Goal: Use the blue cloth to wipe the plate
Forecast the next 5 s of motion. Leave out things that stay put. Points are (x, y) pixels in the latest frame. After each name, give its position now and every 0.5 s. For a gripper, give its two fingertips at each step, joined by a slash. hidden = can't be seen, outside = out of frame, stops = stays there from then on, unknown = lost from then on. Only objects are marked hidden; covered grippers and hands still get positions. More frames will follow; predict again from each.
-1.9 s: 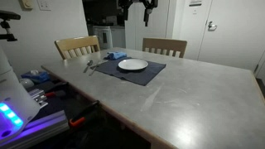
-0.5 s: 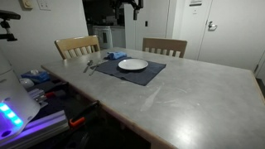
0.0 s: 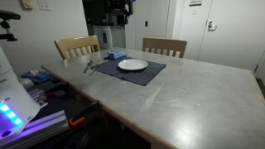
gripper: (127, 24)/(112, 22) (125, 26)/(111, 24) (117, 28)/(103, 25) (117, 39)/(105, 36) (116, 40)/(105, 38) (117, 40)/(106, 38) (113, 39)/(103, 39) (111, 48)/(102, 46) (117, 51)/(109, 49) (116, 54)/(109, 52) (117, 53)/(112, 52)

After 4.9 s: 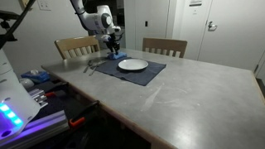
blue cloth: (117, 55) (117, 56) (117, 56) (118, 55) (118, 54) (118, 53) (119, 47) (119, 43) (127, 45) (135, 48) (134, 50)
gripper: (117, 53)/(112, 52) (119, 54)/(111, 53) (118, 57)/(113, 56) (118, 57)/(117, 56) (119, 56)/(119, 56) (117, 54)/(116, 53) (119, 48)/(118, 47) (119, 43)/(118, 43) (126, 46)/(125, 45) (135, 49)/(134, 49) (134, 50)/(133, 50)

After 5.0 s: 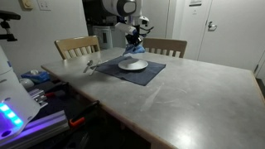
blue cloth: (134, 50) (134, 49) (134, 49) (136, 54) (138, 59) (141, 61) (143, 62) (142, 63) (138, 63) (132, 63) (129, 62)
gripper: (134, 50)/(133, 50) (134, 50)/(133, 49) (134, 50)/(133, 49) (135, 51)/(134, 51) (139, 60)/(138, 60) (141, 63)/(140, 63) (146, 64)/(145, 64) (145, 65)/(143, 65) (139, 67)/(138, 67) (131, 67)/(130, 67) (127, 65)/(126, 65)

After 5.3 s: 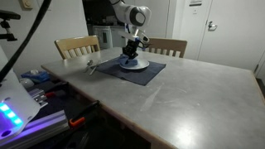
blue cloth: (128, 61) (135, 59) (142, 60) (143, 61) (138, 62) (132, 62) (129, 61) (133, 59) (139, 58) (136, 59) (134, 60)
gripper: (126, 64)/(125, 64) (134, 61)/(133, 61) (142, 62)/(141, 62) (145, 66)/(144, 66) (141, 66)/(140, 66) (132, 66)/(130, 66) (127, 64)/(126, 63) (131, 61)/(130, 60) (142, 60)/(141, 60) (144, 64)/(143, 64) (135, 64)/(134, 64)

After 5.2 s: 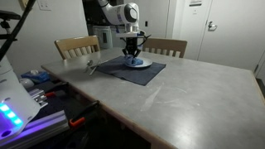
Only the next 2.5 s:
blue cloth: (133, 61) (128, 58) (123, 55) (118, 53) (119, 55) (119, 57)
gripper: (132, 64)/(131, 64) (129, 58)/(128, 58) (125, 51)/(124, 51) (118, 54)/(117, 53) (118, 57)/(117, 56) (119, 59)/(116, 58)

